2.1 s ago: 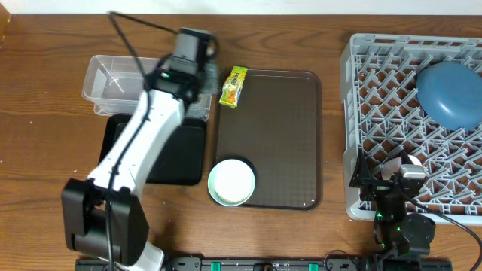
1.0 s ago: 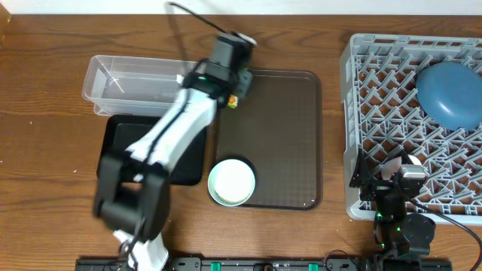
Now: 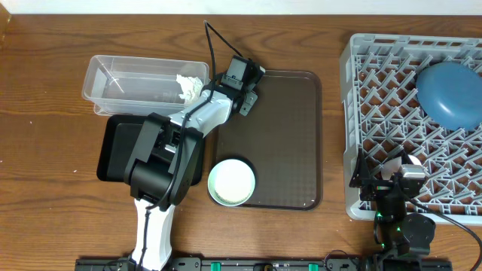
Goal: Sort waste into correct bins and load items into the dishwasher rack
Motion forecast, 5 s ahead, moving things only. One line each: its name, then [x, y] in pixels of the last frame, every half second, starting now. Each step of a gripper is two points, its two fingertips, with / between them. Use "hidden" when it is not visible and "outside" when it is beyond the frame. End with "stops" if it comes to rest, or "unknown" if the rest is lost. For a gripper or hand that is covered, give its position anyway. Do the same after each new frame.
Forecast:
mint green bowl: [231, 182] [231, 182] [231, 182] [231, 182] [231, 182] [232, 180] [232, 169] [216, 155] [189, 139] [166, 133] [159, 135]
white rice: [232, 181] [232, 181] [232, 181] [232, 181] [232, 181] [233, 179] [232, 169] [216, 158] [183, 155] [160, 157] [152, 157]
robot's left gripper: [242, 93]/[242, 94] [236, 70]/[237, 71] [165, 76]/[179, 68] [167, 100]/[192, 92] [236, 167]/[260, 175] [251, 178]/[264, 183] [259, 181]/[260, 182] [229, 146]/[230, 146] [189, 123]/[189, 123] [160, 132]/[160, 132] [157, 133]/[157, 133]

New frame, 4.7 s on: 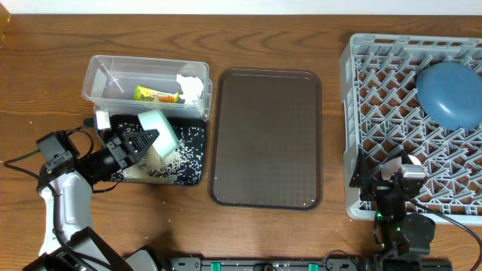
mint green bowl: [158, 133] [159, 137] [163, 135] [172, 139] [192, 120] [272, 100] [339, 85] [359, 96] [379, 106] [374, 104] [363, 98]
robot's left gripper: [156, 131]/[156, 131] [159, 136]/[159, 136] [162, 135]/[162, 135] [173, 137]/[173, 138] [192, 124]/[192, 124] [276, 97]/[276, 97] [354, 91]/[355, 91] [385, 103]/[386, 104] [391, 106]/[392, 106] [385, 106]/[387, 106] [354, 88]/[360, 87]

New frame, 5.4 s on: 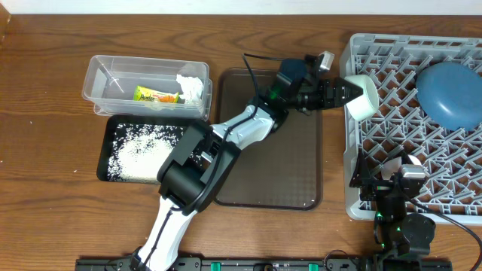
robot's left gripper: [347, 92]/[362, 90] [316, 73]/[328, 69] [250, 95]/[278, 89] [141, 137]/[184, 138] [129, 139]/[174, 139] [113, 136]/[155, 129] [124, 156]/[161, 149] [129, 156]/[165, 150] stops

